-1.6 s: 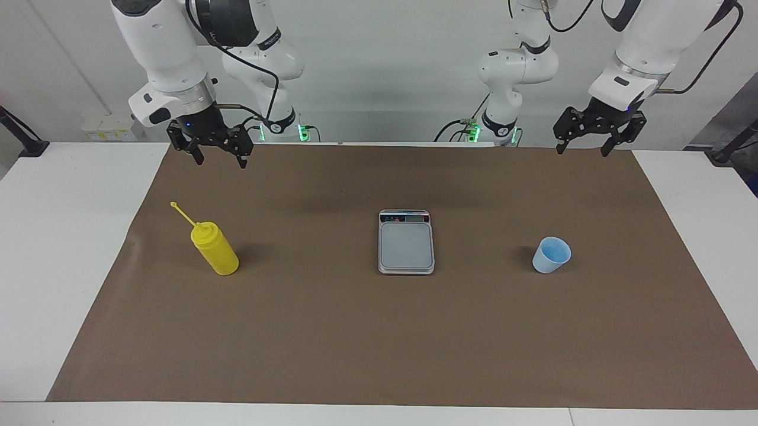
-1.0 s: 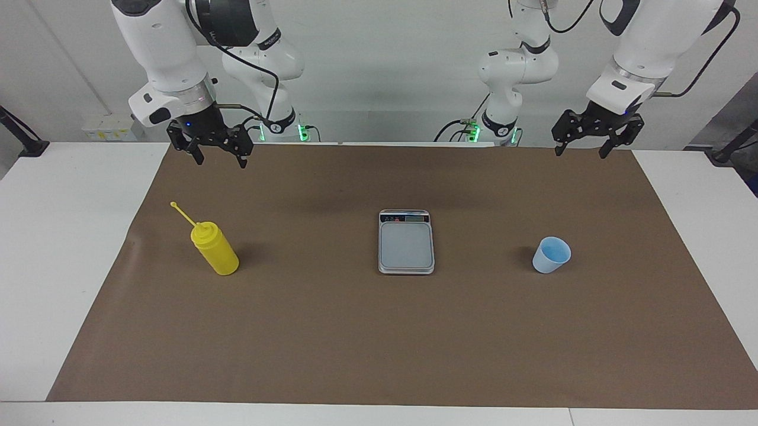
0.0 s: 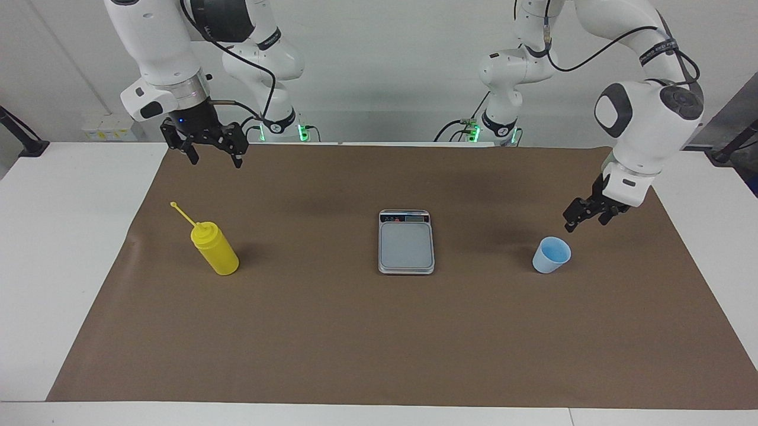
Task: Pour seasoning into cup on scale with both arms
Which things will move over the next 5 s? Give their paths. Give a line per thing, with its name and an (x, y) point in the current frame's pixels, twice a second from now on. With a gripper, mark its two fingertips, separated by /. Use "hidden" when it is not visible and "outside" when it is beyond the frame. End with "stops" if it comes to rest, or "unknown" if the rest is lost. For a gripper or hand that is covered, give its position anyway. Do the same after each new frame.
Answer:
blue plastic cup: (551, 254) (551, 254) (551, 254) (553, 255) (539, 248) (488, 233) (433, 229) (415, 236) (409, 238) stops
robot's left gripper: (572, 229)/(604, 222) (563, 247)/(590, 237) (555, 257)/(579, 246) (562, 257)/(565, 255) (567, 250)/(568, 250) (498, 233)/(499, 233) (445, 230)/(446, 230) (426, 239)/(427, 239) (421, 240)/(422, 240) (417, 240)/(423, 240) (433, 238)/(466, 234)

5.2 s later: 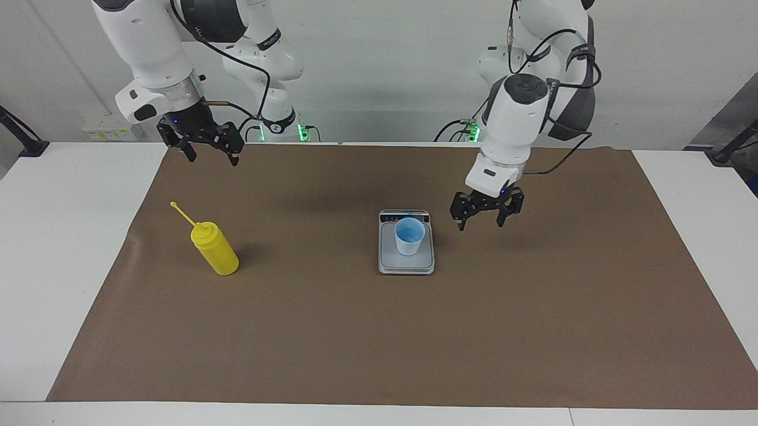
robot's left gripper: (458, 231)/(493, 227) (506, 208)/(545, 205) (542, 179)/(583, 178) (571, 162)/(613, 161) (583, 161)/(624, 162) (574, 157)/(615, 158) (562, 156)/(603, 157) stops
robot's right gripper: (195, 159)/(234, 162) (175, 159)/(214, 165) (128, 180)/(161, 191) (104, 242)/(134, 257) (139, 269)/(158, 287) (172, 262)/(181, 286) (191, 251)/(197, 278) (206, 245)/(212, 272) (203, 237)/(208, 264) (209, 228)/(216, 254) (218, 230)/(221, 257)

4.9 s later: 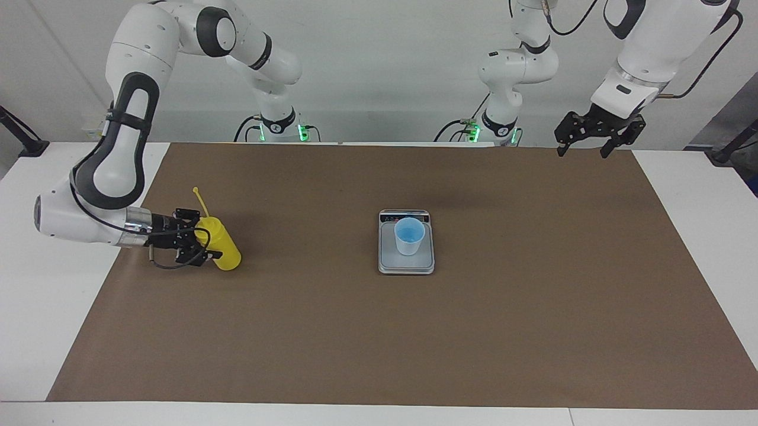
yellow squeeze bottle: (218, 241) (221, 246) (234, 250) (260, 254) (298, 259) (329, 254) (347, 253) (357, 261) (364, 263) stops
robot's right gripper: (218, 230)/(221, 257) (222, 235)/(224, 254) (237, 245)/(239, 263) (268, 248)/(269, 268) (302, 253)/(302, 272) (332, 247)/(333, 266) (352, 247)/(357, 263) (359, 258)/(370, 271) (365, 259)/(381, 269) (366, 256)/(384, 264) (363, 264)/(380, 272)

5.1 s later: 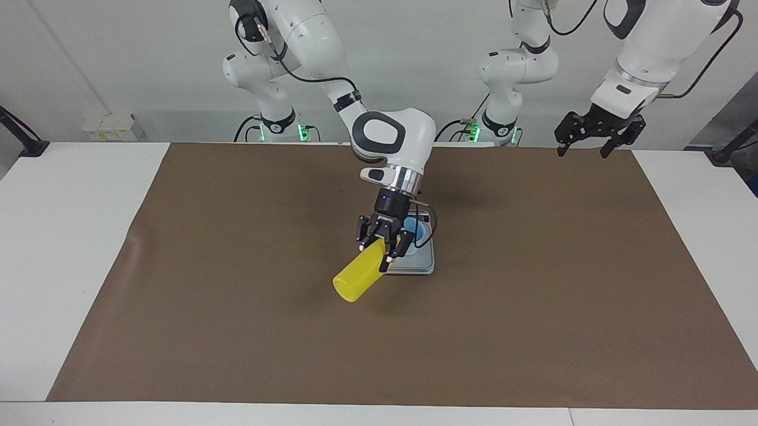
yellow squeeze bottle: (365, 266) (368, 268) (370, 269) (372, 266) (366, 252) (342, 239) (319, 231) (290, 221) (273, 215) (251, 205) (233, 198)
robot's right gripper: (363, 264)/(381, 272) (366, 268)/(384, 276) (365, 269)/(383, 276) (371, 266)/(388, 273) (369, 249)/(382, 257) (348, 236)/(352, 246) (318, 226)/(317, 238) (293, 216)/(295, 230) (276, 210)/(284, 224) (255, 198)/(267, 211) (226, 193)/(244, 201)

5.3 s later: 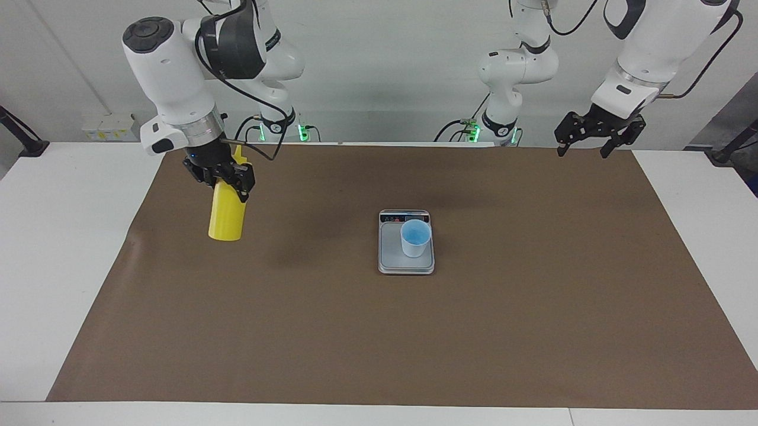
yellow squeeze bottle: (230, 198) (224, 206) (207, 218) (223, 226) (225, 231) (223, 236) (219, 239) stops
robot's right gripper: (223, 195)/(244, 200) (217, 205)/(240, 207) (199, 215)/(219, 219) (220, 220)/(235, 229) (224, 224)/(234, 236) (225, 230)/(231, 244) (215, 227)/(224, 254) (187, 223)/(200, 247) (163, 221)/(185, 238) (182, 210)/(215, 222) (188, 192)/(227, 201)

